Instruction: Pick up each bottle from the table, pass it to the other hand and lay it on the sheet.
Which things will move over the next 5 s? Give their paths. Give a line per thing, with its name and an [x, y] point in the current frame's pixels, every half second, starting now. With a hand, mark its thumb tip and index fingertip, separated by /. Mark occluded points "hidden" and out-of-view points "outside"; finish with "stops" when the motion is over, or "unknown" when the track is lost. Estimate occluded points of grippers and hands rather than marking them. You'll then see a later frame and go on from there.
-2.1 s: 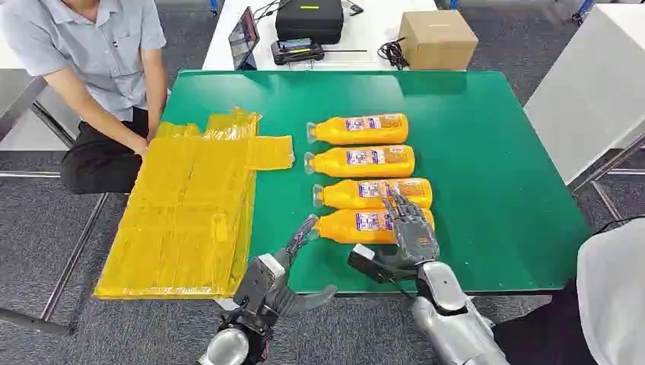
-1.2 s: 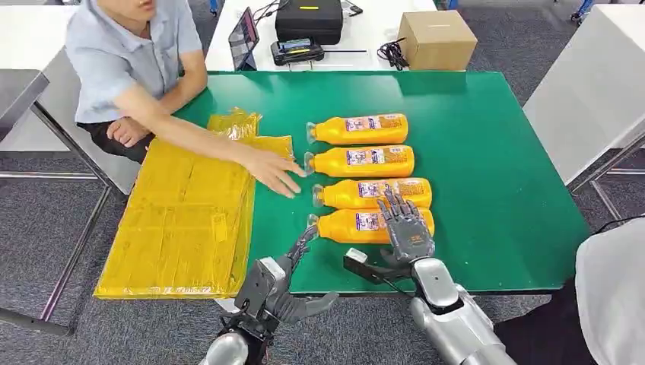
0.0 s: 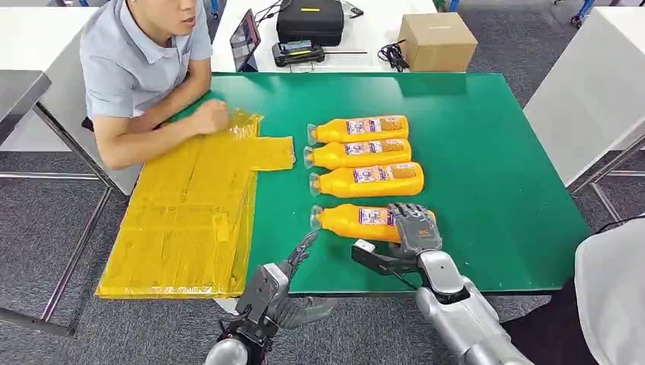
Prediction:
orange detergent bottle: [375, 223] [374, 218] [372, 215] [353, 219] [333, 225] [323, 227] [314, 230] [309, 231] [309, 230] [306, 227] [303, 220]
left robot hand: [335, 301]/[314, 234] [333, 293]/[308, 224] [317, 267]/[284, 208] [321, 271]/[296, 220] [331, 279]/[313, 229] [331, 268]/[306, 216] [331, 256]/[299, 203] [332, 250]/[304, 202] [333, 247]/[310, 208] [332, 242]/[297, 206] [329, 237]/[287, 204]
right robot hand: [389, 245]/[390, 206] [395, 238]/[393, 203] [391, 244]/[393, 204] [369, 253]/[375, 211] [350, 261]/[354, 216] [340, 265]/[344, 219] [330, 269]/[334, 222] [325, 272]/[329, 223] [324, 275]/[328, 221] [322, 282]/[327, 217] [320, 287]/[327, 217]
human hand (seated person's reaching hand) on the left: [224, 105]/[228, 117] [173, 76]/[180, 81] [173, 75]/[180, 80] stops
human hand (seated person's resting hand) on the left: outside [113, 135]/[109, 146] [118, 140]/[115, 153] [124, 143]/[121, 157] [125, 142]/[123, 157] stops

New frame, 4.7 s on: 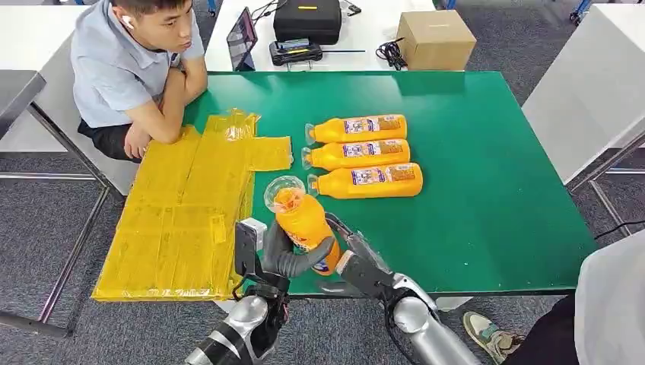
orange detergent bottle: [305, 226] [301, 216] [297, 209] [215, 195] [195, 207] [193, 216] [198, 212] [202, 210] [204, 212] [210, 215] [218, 216]
left robot hand: [332, 240]/[290, 205] [327, 235]/[284, 203] [285, 228]/[283, 185] [220, 215]/[224, 174] [207, 224]/[210, 184] [205, 233]/[211, 195] [211, 234]/[218, 187] [217, 234]/[222, 185] [222, 234]/[226, 185] [232, 236]/[237, 187] [244, 240]/[250, 190]
right robot hand: [321, 285]/[326, 215] [320, 289]/[327, 218] [321, 291]/[332, 219] [319, 281]/[330, 211] [319, 279]/[328, 209] [316, 277]/[326, 207] [314, 276]/[324, 205] stops
human hand (with red bracelet) on the right: outside outside outside [564, 71]/[540, 79] [518, 123]/[497, 129] [524, 123]/[503, 129] [523, 125]/[501, 132] [514, 129]/[493, 135] [528, 115]/[507, 121] [549, 99]/[528, 106] [586, 84]/[564, 91]

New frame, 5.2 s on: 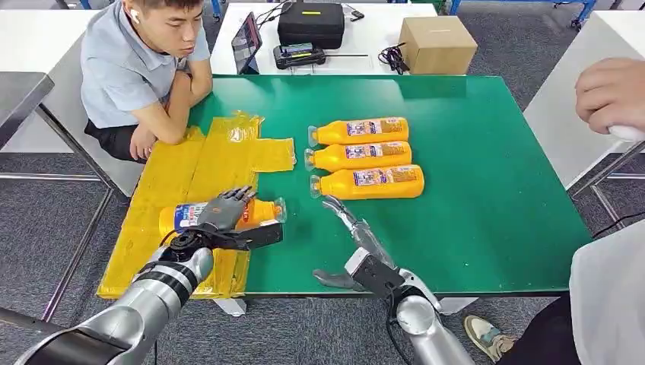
orange detergent bottle: [220, 217] [220, 218] [219, 218] [219, 218] [219, 218] [219, 218] [219, 218] [215, 211] [204, 163] [206, 123] [206, 123]
orange detergent bottle: [368, 180] [368, 180] [368, 180] [370, 182] [374, 184] [380, 210] [383, 232] stops
left robot hand: [247, 241]/[254, 192] [255, 242]/[261, 194] [265, 250]/[280, 199] [284, 258]/[288, 200] [306, 264]/[294, 201] [311, 260]/[279, 194] [284, 251]/[234, 189] [244, 242]/[187, 184] [246, 247]/[191, 187] [256, 253]/[204, 188] [278, 267]/[237, 192]
right robot hand: [313, 272]/[324, 203] [315, 276]/[326, 207] [321, 282]/[331, 211] [328, 280]/[347, 210] [336, 275]/[365, 207] [365, 264]/[412, 205] [407, 263]/[444, 216] [427, 260]/[463, 212] [414, 263]/[442, 214] [409, 265]/[434, 214] [396, 264]/[414, 211]
human hand (seated person's reaching hand) on the left: [178, 73]/[185, 78] [178, 73]/[185, 78] [178, 70]/[185, 75] [235, 110]/[238, 119] [308, 160]/[305, 174] [341, 211]/[333, 227] [339, 224]/[331, 240] [293, 193]/[296, 216] [217, 146]/[219, 150] [184, 90]/[197, 80] [165, 71]/[172, 69]
human hand (with red bracelet) on the right: [603, 79]/[580, 85] outside outside outside outside outside outside outside outside [625, 42]/[640, 30] [621, 46]/[638, 32]

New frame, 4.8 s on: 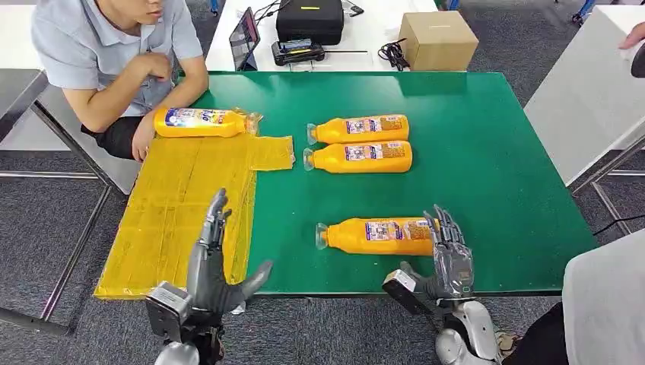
left robot hand: [270, 262]/[224, 190] [291, 274]/[256, 196] [308, 286]/[282, 202] [308, 291]/[282, 208] [306, 294]/[279, 212] [302, 298]/[274, 217] [297, 299]/[266, 221] [297, 300]/[267, 222] [299, 296]/[270, 218] [301, 296]/[273, 218] [303, 297]/[276, 218]
right robot hand: [403, 264]/[425, 212] [386, 264]/[398, 209] [372, 263]/[374, 206] [367, 256]/[364, 203] [366, 260]/[360, 207] [376, 267]/[370, 214] [402, 273]/[401, 221] [410, 269]/[416, 218] [399, 262]/[404, 211] [396, 256]/[401, 206] [396, 251]/[401, 201]
human hand (seated person's reaching hand) on the left: [161, 78]/[168, 74] [170, 61]/[177, 62] [177, 48]/[184, 53] [177, 49]/[184, 54] [177, 49]/[184, 54] outside outside outside outside outside outside
human hand (seated person's resting hand) on the left: [134, 141]/[135, 158] [128, 132]/[130, 148] [124, 125]/[126, 139] stops

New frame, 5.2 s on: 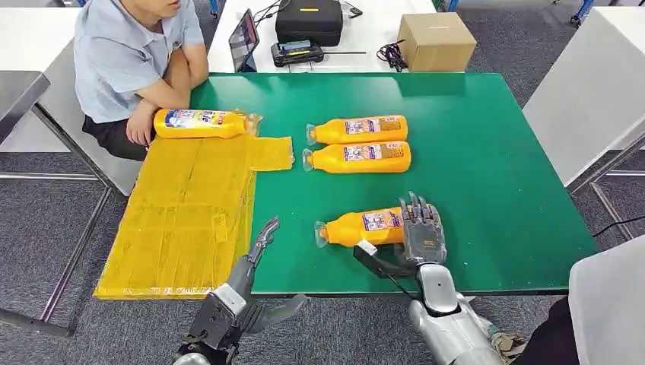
left robot hand: [304, 297]/[277, 219] [306, 298]/[280, 221] [309, 298]/[282, 221] [296, 282]/[264, 213] [281, 266]/[245, 214] [280, 266]/[244, 217] [281, 267]/[244, 217] [281, 268]/[245, 218] [284, 273]/[249, 222] [288, 278]/[255, 225] [287, 282]/[254, 228]
right robot hand: [396, 249]/[401, 200] [398, 243]/[401, 204] [398, 242]/[402, 203] [394, 244]/[396, 206] [394, 246]/[397, 208] [390, 249]/[398, 209] [388, 251]/[395, 206] [387, 254]/[392, 204] [381, 257]/[387, 205] [384, 252]/[394, 201] [385, 252]/[396, 202]

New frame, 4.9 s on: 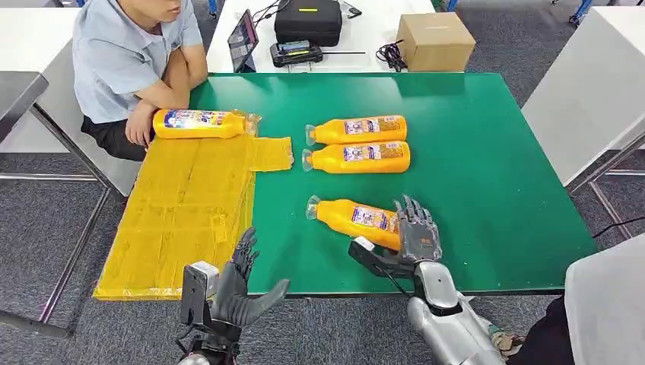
orange detergent bottle: [370, 224] [370, 224] [372, 218] [374, 211] [371, 204] [364, 206] [356, 210] [333, 219] [319, 222] [309, 222] [299, 222]
left robot hand: [287, 281]/[254, 228] [288, 282]/[256, 230] [291, 283]/[261, 229] [294, 283]/[265, 228] [295, 281]/[267, 226] [290, 272]/[258, 221] [287, 266]/[256, 221] [298, 270]/[279, 228] [306, 265]/[285, 222] [306, 256]/[283, 219] [303, 248]/[279, 215]
right robot hand: [385, 252]/[396, 202] [386, 252]/[398, 202] [389, 247]/[399, 202] [393, 242]/[400, 202] [393, 240]/[399, 203] [382, 248]/[393, 208] [370, 254]/[384, 213] [354, 262]/[361, 216] [343, 264]/[349, 217] [335, 265]/[341, 217] [324, 264]/[331, 215]
human hand (with red bracelet) on the right: outside outside outside outside outside outside [637, 127]/[627, 143] [643, 119]/[637, 132] [642, 103]/[635, 117] [642, 91]/[635, 105] [643, 87]/[639, 98]

